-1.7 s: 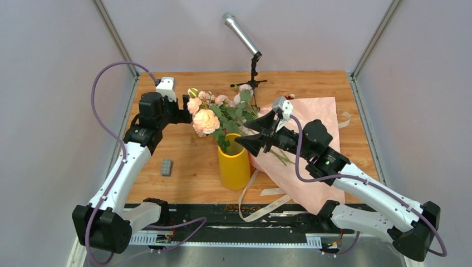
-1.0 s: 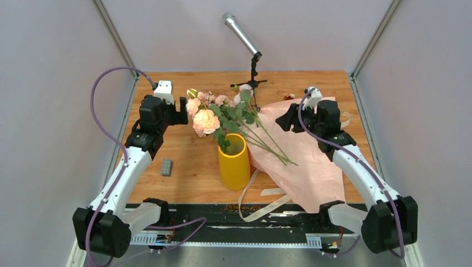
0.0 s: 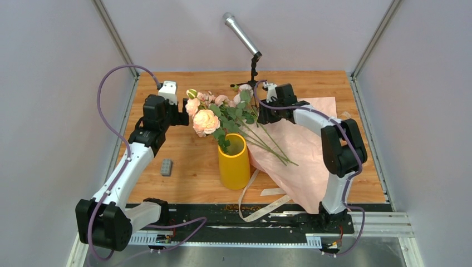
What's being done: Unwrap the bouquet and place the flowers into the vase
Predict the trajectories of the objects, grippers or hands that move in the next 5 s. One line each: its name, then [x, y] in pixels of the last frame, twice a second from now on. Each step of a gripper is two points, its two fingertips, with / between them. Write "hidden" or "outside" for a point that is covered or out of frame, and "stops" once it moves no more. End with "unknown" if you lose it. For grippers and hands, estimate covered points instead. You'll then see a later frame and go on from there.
pale pink rose stem: [257, 114] [257, 114] [256, 114] [256, 108] [258, 97] [265, 82] [274, 57] [261, 56] [234, 57] [227, 73] [223, 91]
robot's right gripper: [259, 121]/[265, 119] [259, 127]/[264, 125] [261, 127]/[262, 126] [262, 126]/[263, 126] [263, 112]/[264, 112] [268, 104]/[269, 104] [273, 97]/[274, 96] [255, 105]/[256, 104] [231, 100]/[231, 98] [223, 117]/[224, 116] [228, 132]/[229, 131]

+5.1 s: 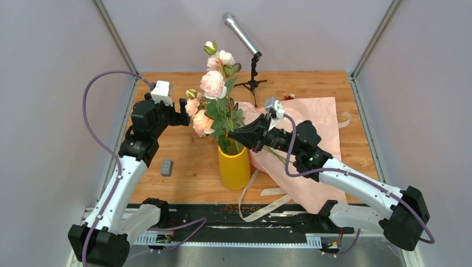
pale pink rose stem: [222, 94] [240, 109] [242, 112] [237, 119] stops
robot's right gripper: [228, 133]/[229, 132] [229, 143]/[231, 138] [229, 144]/[235, 133] [234, 138]/[240, 129] [236, 134]/[237, 132] [237, 138]/[245, 128] [269, 120]/[284, 109] [280, 117]/[293, 113] [274, 138]/[282, 136] [270, 150]/[275, 150] [265, 149]/[270, 148]

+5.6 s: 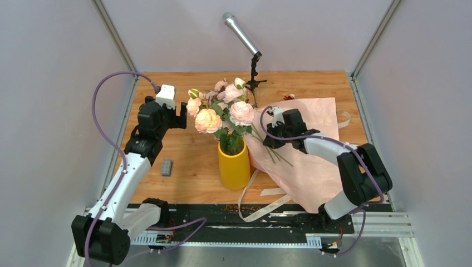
bright pink rose stem: [235, 119] [236, 115] [240, 102] [238, 67] [234, 27] [209, 16] [186, 24] [182, 26] [181, 29] [183, 32] [183, 40]
robot's left gripper: [162, 108]/[184, 112] [162, 109]/[184, 112] [162, 109]/[184, 113] [163, 105]/[185, 107] [161, 59]/[184, 60] [203, 32]/[214, 38] [210, 36]/[218, 40] [209, 50]/[217, 52] [217, 44]/[218, 44] [217, 46]/[217, 46] [215, 66]/[215, 66]
robot's right gripper: [265, 142]/[265, 142] [267, 138]/[268, 138] [275, 130]/[276, 130] [289, 120]/[290, 120] [296, 91]/[297, 91] [266, 80]/[267, 79] [255, 86]/[256, 85] [257, 82]/[258, 81] [256, 89]/[257, 88] [267, 100]/[278, 89] [281, 102]/[300, 96]

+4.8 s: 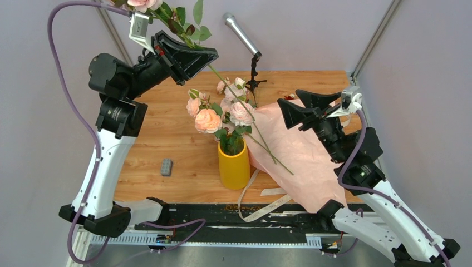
bright pink rose stem: [184, 33] [181, 48] [189, 56] [199, 70] [220, 88] [229, 99] [233, 114] [234, 122] [235, 123] [237, 126] [237, 127]
robot's left gripper: [216, 52]/[216, 52] [217, 79]/[217, 79] [224, 89]/[224, 89] [230, 103]/[230, 103] [242, 126]/[242, 126] [242, 131]/[244, 137] [240, 128]/[243, 139] [241, 135]/[242, 140] [231, 122]/[237, 144] [214, 109]/[224, 135] [195, 67]/[216, 83]
robot's right gripper: [279, 99]/[296, 90] [281, 106]/[299, 101] [283, 111]/[300, 106] [284, 114]/[301, 109] [282, 117]/[300, 112] [281, 120]/[299, 116] [281, 122]/[298, 118] [279, 125]/[296, 121] stops

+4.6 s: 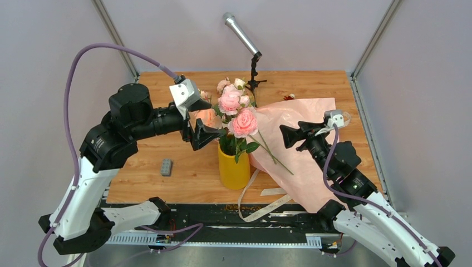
peach rose stem: [246, 134] [246, 134] [246, 134] [246, 134] [246, 134] [252, 128] [255, 122] [257, 119] [257, 132] [257, 131] [259, 122]
dusty pink rose stem: [246, 114] [246, 114] [246, 114] [246, 114] [246, 114] [249, 113] [254, 110] [260, 107] stops
robot's left gripper: [213, 107]/[224, 132] [191, 62]/[213, 76] [160, 66]/[183, 64] [161, 93]/[183, 91] [153, 93]/[176, 92] [151, 100]/[174, 98] [149, 100]/[172, 99] [147, 103]/[170, 101] [149, 108]/[172, 107] stops
robot's right gripper: [281, 126]/[298, 122] [280, 129]/[298, 125] [269, 131]/[284, 127] [258, 139]/[271, 133] [256, 145]/[264, 140] [272, 136]/[273, 136] [278, 136]/[279, 136] [272, 127]/[273, 126] [271, 137]/[276, 135] [260, 138]/[267, 135] [262, 133]/[263, 133]

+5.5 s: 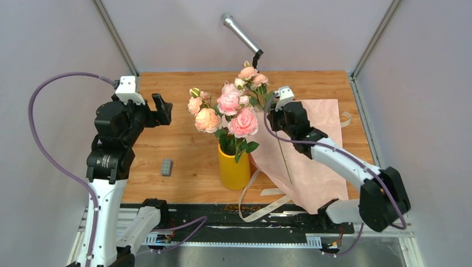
peach rose stem: [264, 105] [276, 76] [260, 63] [231, 60] [223, 58] [224, 59] [218, 58] [200, 55] [195, 59] [208, 59] [201, 60]
robot's left gripper: [146, 103]/[171, 103] [161, 90]/[182, 95] [167, 68]/[183, 78] [188, 57]/[198, 73] [221, 66]/[225, 80] [236, 77]/[236, 78] [233, 75]/[233, 75] [215, 76]/[215, 76] [210, 85]/[210, 85] [217, 80]/[217, 80] [213, 83]/[213, 83]
robot's right gripper: [269, 116]/[271, 116] [281, 99]/[282, 99] [262, 98]/[262, 96] [232, 90]/[233, 88] [226, 86]/[227, 85] [226, 88]/[226, 86] [234, 98]/[238, 87] [256, 104]/[272, 80] [281, 101]/[309, 87] [287, 106]/[316, 97] [284, 109]/[311, 100]

